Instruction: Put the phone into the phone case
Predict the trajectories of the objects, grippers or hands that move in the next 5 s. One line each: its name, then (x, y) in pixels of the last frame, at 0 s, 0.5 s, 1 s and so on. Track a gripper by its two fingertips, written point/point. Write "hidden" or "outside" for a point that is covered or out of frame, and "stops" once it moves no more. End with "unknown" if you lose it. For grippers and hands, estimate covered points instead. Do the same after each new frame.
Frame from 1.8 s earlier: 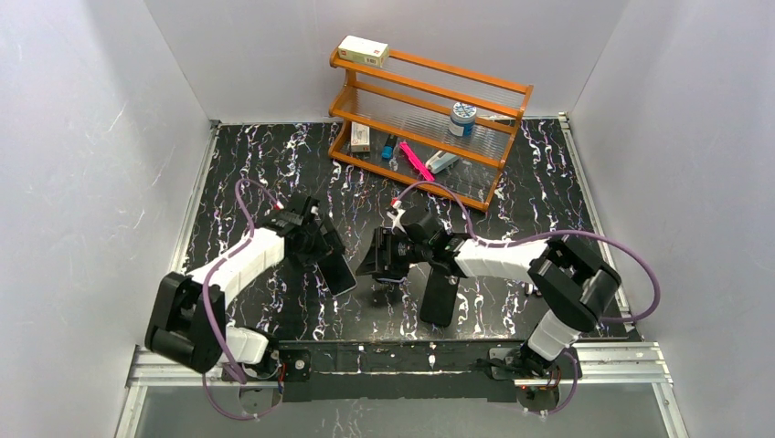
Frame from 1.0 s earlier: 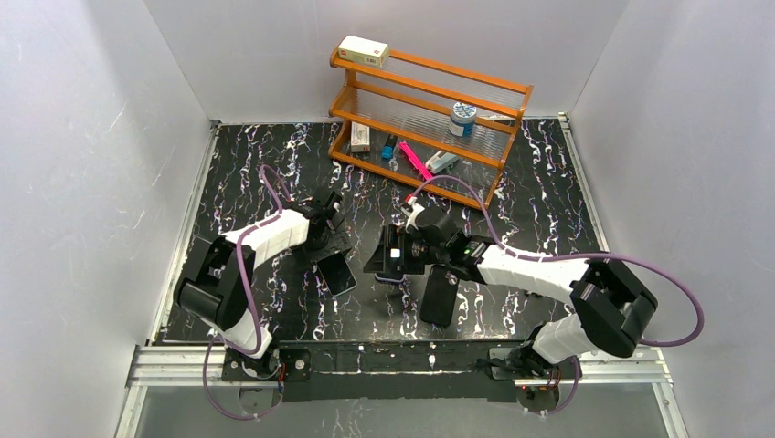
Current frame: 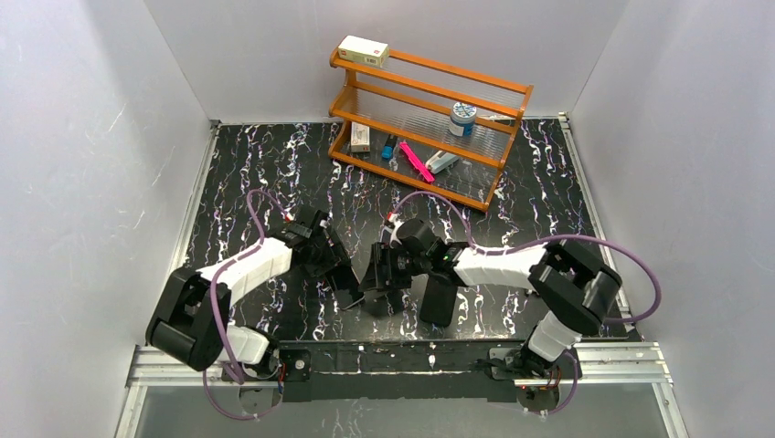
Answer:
black phone: (345, 284) (349, 289) (355, 288) (377, 265) (432, 277) (445, 291) (441, 292) stops
robot's left gripper: (327, 277)/(349, 264) (331, 281)/(352, 268) (331, 281)/(357, 265) (343, 256)/(370, 240) (370, 265)/(393, 258) (411, 281)/(430, 279) (416, 286)/(431, 284) (420, 298)/(431, 297) (421, 301)/(430, 300) (422, 302)/(430, 300) (420, 309)/(428, 307)
robot's right gripper: (360, 287)/(377, 288) (359, 292)/(368, 292) (359, 293)/(359, 293) (387, 277)/(387, 277) (439, 290)/(439, 290) (453, 305)/(453, 305) (444, 305)/(444, 305) (442, 307)/(444, 308) (444, 311)/(449, 314) stops

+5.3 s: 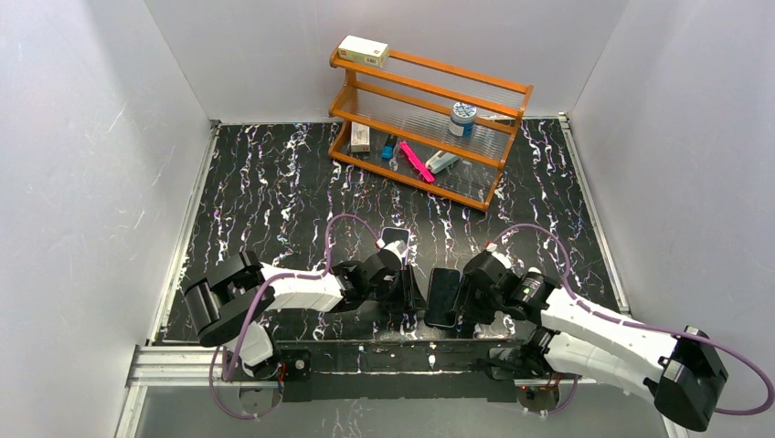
robot's left gripper: (418, 307)/(427, 306) (426, 295)/(441, 293) (427, 297)/(441, 296) (428, 298)/(439, 297) (427, 298)/(438, 297) (427, 298)/(437, 295) (426, 299)/(434, 297) (423, 301)/(427, 299) stops
robot's right gripper: (449, 309)/(464, 316) (461, 298)/(466, 300) (457, 303)/(457, 303) (456, 305)/(456, 305) (454, 297)/(464, 302) (447, 285)/(466, 296) (439, 288)/(458, 300) (436, 279)/(450, 292) (429, 281)/(440, 293) (427, 291)/(434, 298) (433, 297)/(435, 298)

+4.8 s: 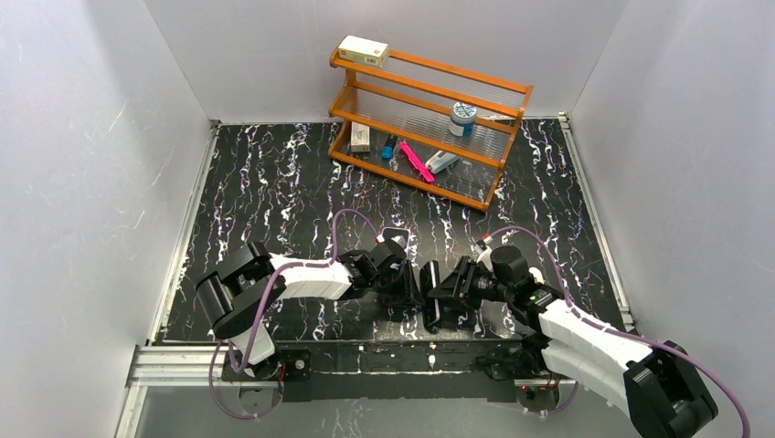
black phone: (431, 295) (432, 296) (429, 288) (420, 267) (409, 249) (407, 250) (405, 248) (404, 254) (401, 271) (399, 279) (398, 279)
black phone case: (431, 295) (432, 296) (429, 288) (420, 267) (409, 249) (407, 250) (405, 248) (404, 254) (401, 271) (399, 279) (398, 279)
robot's left gripper: (415, 303)/(422, 302) (412, 303)/(421, 301) (408, 302)/(421, 299) (383, 252)/(403, 241) (400, 248)/(410, 238) (406, 245)/(407, 243) (406, 240)/(407, 239) (403, 246)/(405, 245) (403, 265)/(404, 265) (403, 272)/(403, 273) (399, 272)/(401, 273)
robot's right gripper: (429, 294)/(437, 300) (436, 299)/(440, 302) (439, 300)/(439, 300) (428, 274)/(428, 274) (417, 256)/(417, 256) (414, 258)/(415, 261) (414, 267)/(414, 269) (414, 272)/(414, 274) (413, 258)/(419, 262) (412, 254)/(415, 255) (414, 255)/(414, 255)

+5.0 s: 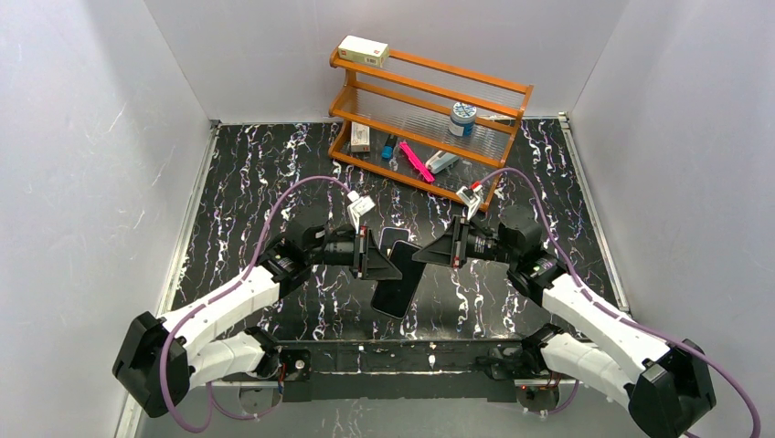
black phone: (398, 279) (400, 269) (400, 263) (400, 268) (402, 271) (413, 273) (428, 274) (438, 272) (443, 272) (449, 276) (449, 276)
black phone case: (398, 279) (400, 269) (400, 263) (400, 268) (402, 271) (413, 273) (428, 274) (438, 272) (443, 272) (449, 276) (449, 276)
robot's left gripper: (399, 272)/(401, 272) (401, 256)/(402, 256) (394, 241)/(401, 240) (394, 235)/(396, 235) (380, 238)/(394, 238) (351, 238)/(382, 244) (328, 248)/(361, 257) (325, 246)/(359, 256) (325, 247)/(359, 256) (327, 249)/(361, 257) (334, 223)/(369, 224)
robot's right gripper: (413, 255)/(414, 255) (409, 254)/(410, 256) (409, 257)/(409, 257) (409, 262)/(409, 262) (409, 263)/(409, 263) (423, 268)/(423, 268) (439, 268)/(439, 268) (447, 264)/(447, 264) (450, 263)/(456, 265) (450, 253)/(469, 261) (452, 215)/(479, 221)

